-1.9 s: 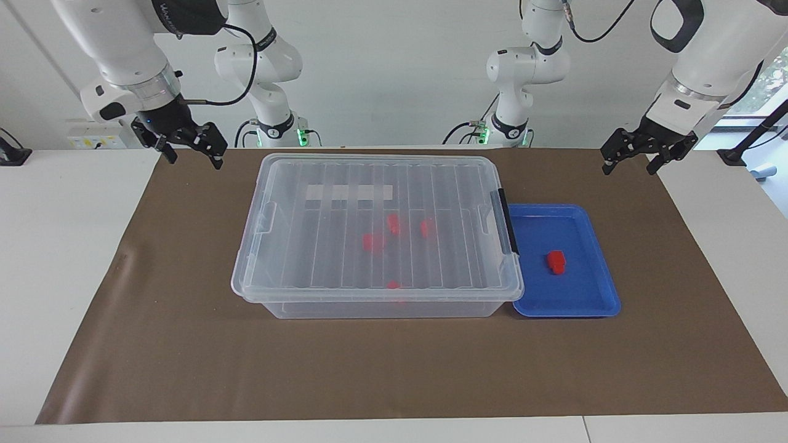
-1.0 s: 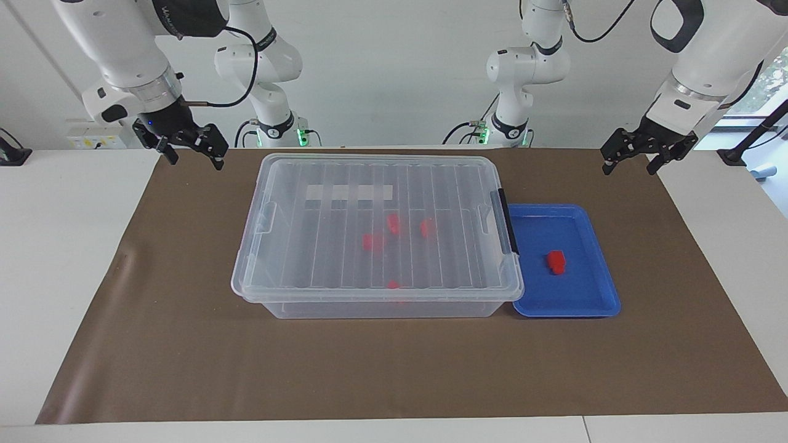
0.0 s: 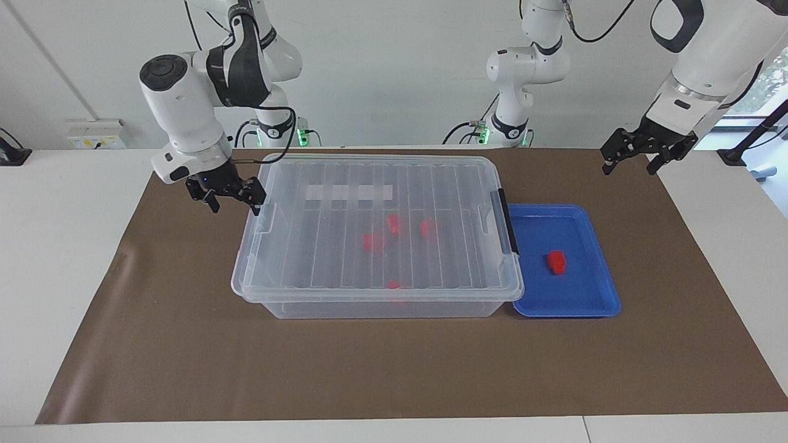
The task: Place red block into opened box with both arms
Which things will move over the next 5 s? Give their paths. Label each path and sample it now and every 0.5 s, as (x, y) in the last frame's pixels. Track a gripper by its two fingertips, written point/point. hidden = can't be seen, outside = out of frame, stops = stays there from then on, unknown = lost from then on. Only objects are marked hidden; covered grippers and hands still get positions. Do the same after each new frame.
clear plastic lid: (378, 226) (378, 226) (368, 225) (343, 224) (315, 224) (297, 224) (287, 223) stops
red block: (557, 262) (557, 262) (557, 262) (557, 262) (557, 262) (557, 262) (557, 262) (557, 262) (559, 260) (573, 237) (560, 214)
robot's left gripper: (610, 171)/(652, 170) (610, 171)/(652, 170) (609, 170)/(651, 170) (606, 173)/(648, 173) (591, 196)/(630, 196) (566, 228)/(601, 228) (546, 253)/(579, 254) (542, 261)/(575, 262) (551, 264)/(563, 265) (564, 240)/(577, 241) (564, 206)/(578, 207)
robot's right gripper: (219, 210)/(256, 213) (221, 215)/(258, 218) (214, 218)/(251, 220) (183, 220)/(221, 219) (164, 219)/(203, 217) (139, 217)/(179, 214) (133, 216)/(173, 213) (131, 216)/(171, 213) (128, 214)/(168, 211) (133, 190)/(177, 186) (157, 163)/(200, 163)

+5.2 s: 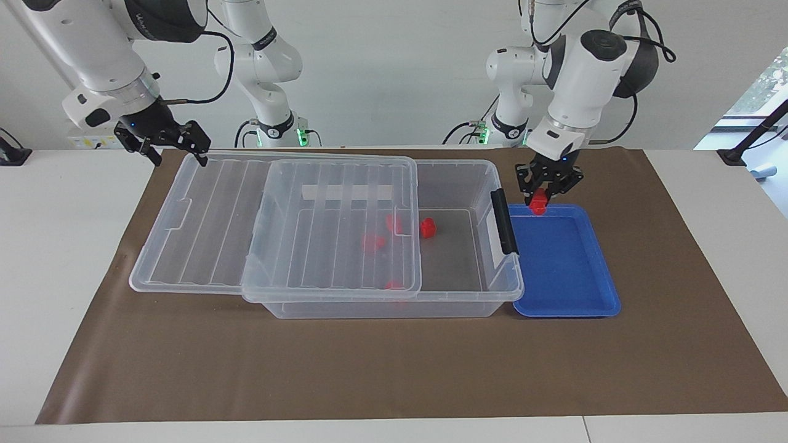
red block: (538, 203) (482, 215) (466, 231) (456, 247) (451, 258) stops
robot's left gripper: (532, 203)/(546, 204) (474, 212)/(488, 212) (455, 241)/(468, 241) (445, 253)/(457, 253) (443, 261)/(455, 262) (438, 261)/(461, 262) (435, 255)/(469, 256) (447, 229)/(482, 229) (485, 220)/(523, 217) (530, 211)/(570, 209) (558, 201)/(598, 199)
robot's right gripper: (160, 162)/(203, 163) (160, 162)/(203, 162) (161, 161)/(203, 162) (161, 161)/(203, 162) (160, 161)/(203, 162) (160, 161)/(203, 162) (160, 161)/(203, 162) (160, 161)/(203, 162) (160, 161)/(202, 162) (152, 171)/(188, 169) (145, 196)/(147, 196)

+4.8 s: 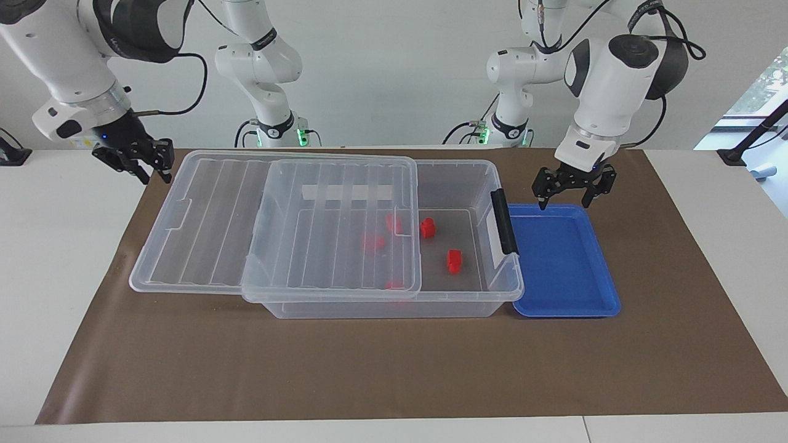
clear plastic lid: (283, 223) (283, 223) (283, 223) (290, 223) (321, 225) (345, 225) (360, 225) (376, 227) (383, 228) stops
robot's left gripper: (551, 204)/(591, 202) (558, 199)/(599, 197) (599, 181)/(641, 180) (616, 160)/(660, 162) (609, 161)/(652, 163) (604, 164)/(647, 167) stops
robot's right gripper: (144, 186)/(159, 186) (139, 208)/(140, 208) (152, 216)/(153, 216) (164, 218)/(164, 218) (194, 222)/(194, 222) (220, 221)/(221, 221) (234, 220)/(234, 220) (249, 218)/(249, 218) (253, 218)/(254, 218) (240, 195)/(240, 195) (200, 156)/(228, 160)

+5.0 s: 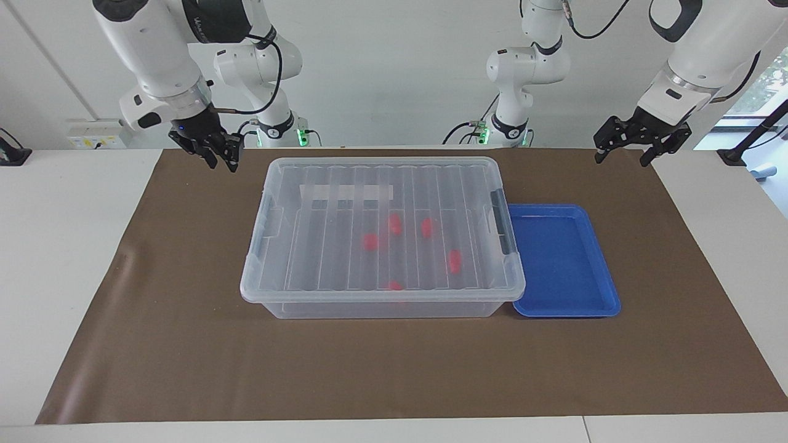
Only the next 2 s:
robot's right gripper: (203, 157)/(229, 161) (162, 155)/(202, 162) (161, 162)/(203, 165) stops

